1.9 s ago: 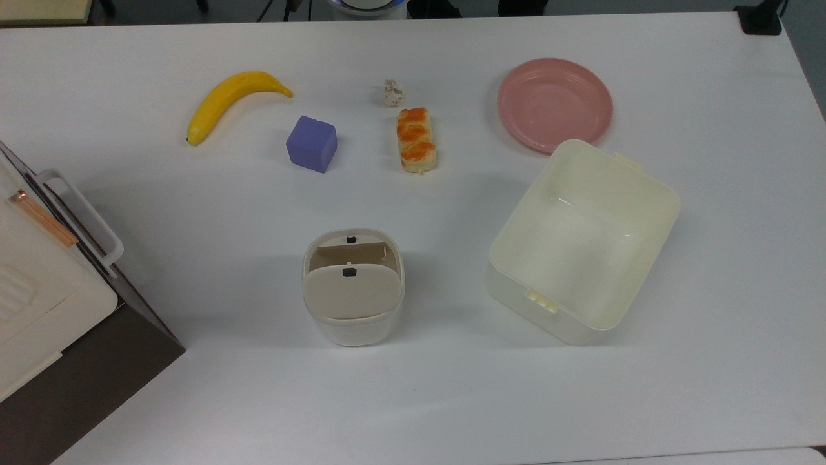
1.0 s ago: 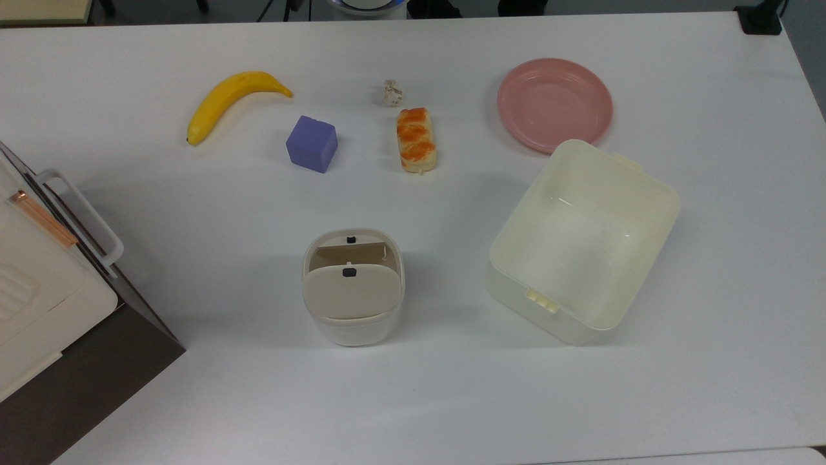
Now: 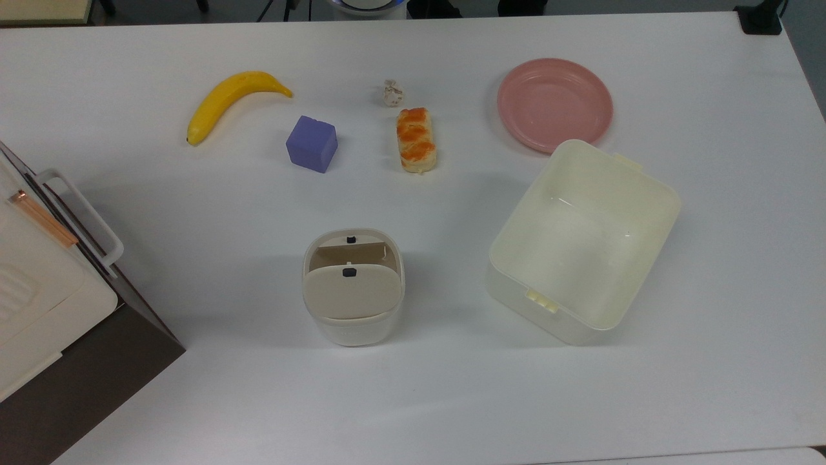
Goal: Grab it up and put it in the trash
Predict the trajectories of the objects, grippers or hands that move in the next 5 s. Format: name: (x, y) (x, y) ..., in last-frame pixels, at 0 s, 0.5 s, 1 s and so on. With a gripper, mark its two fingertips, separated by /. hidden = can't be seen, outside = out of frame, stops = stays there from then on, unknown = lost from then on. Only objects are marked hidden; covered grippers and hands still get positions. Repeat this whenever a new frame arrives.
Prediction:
gripper: outside/(291, 5) outside/(296, 4) outside/(300, 6) (273, 24)/(342, 31) (299, 37)/(359, 41) (311, 44)/(363, 37) (334, 70)/(390, 67) (360, 86)/(415, 86) (381, 85)/(428, 81) (367, 79)/(410, 76) (363, 78)/(404, 74)

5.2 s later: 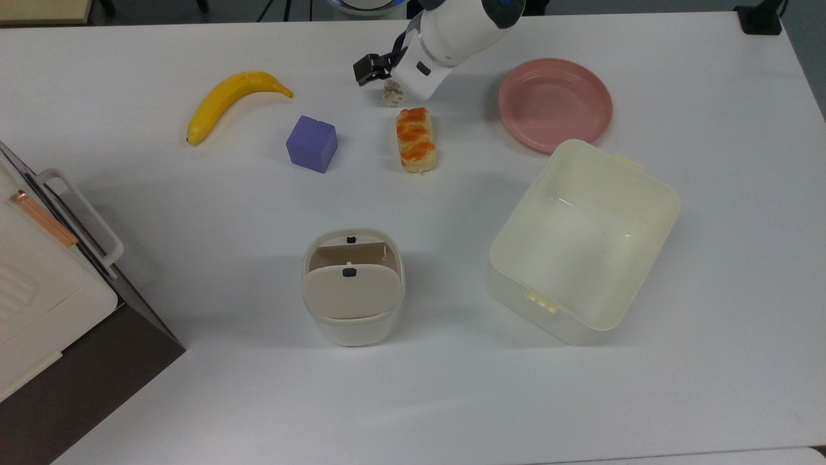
crumpled white paper ball: (392, 93) (392, 93) (382, 101) (379, 103) (379, 104) (378, 104) (368, 110) (367, 114) (361, 114) (339, 169) (325, 231)
gripper: (363, 80)/(404, 76) (373, 85)/(399, 81) (387, 87)/(388, 87) (369, 90)/(404, 82) (356, 93)/(397, 82) (362, 94)/(381, 88) (371, 91)/(371, 91) (369, 95)/(370, 95) (367, 94)/(368, 94) (342, 186)/(343, 186) (336, 218)/(337, 218)

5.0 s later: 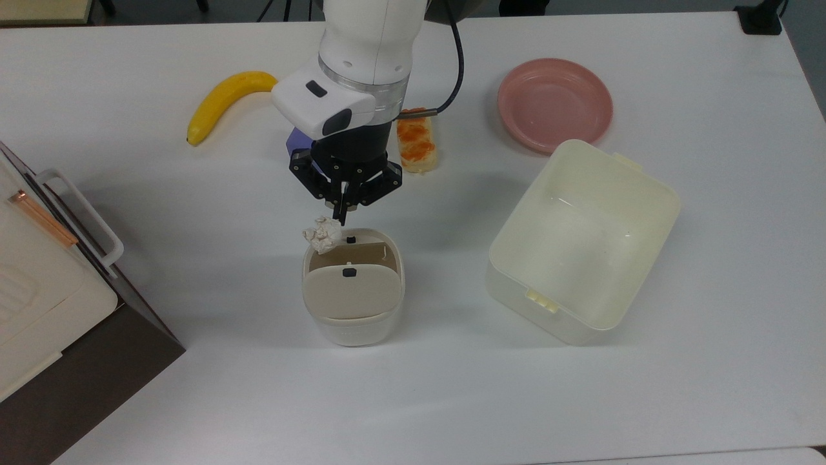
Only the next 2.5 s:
crumpled white paper ball: (324, 235) (329, 267) hidden hidden hidden hidden
gripper: (337, 219)/(338, 219) (346, 255)/(347, 255) (344, 257)/(359, 260) (309, 232)/(379, 245) (261, 31)/(335, 43) outside

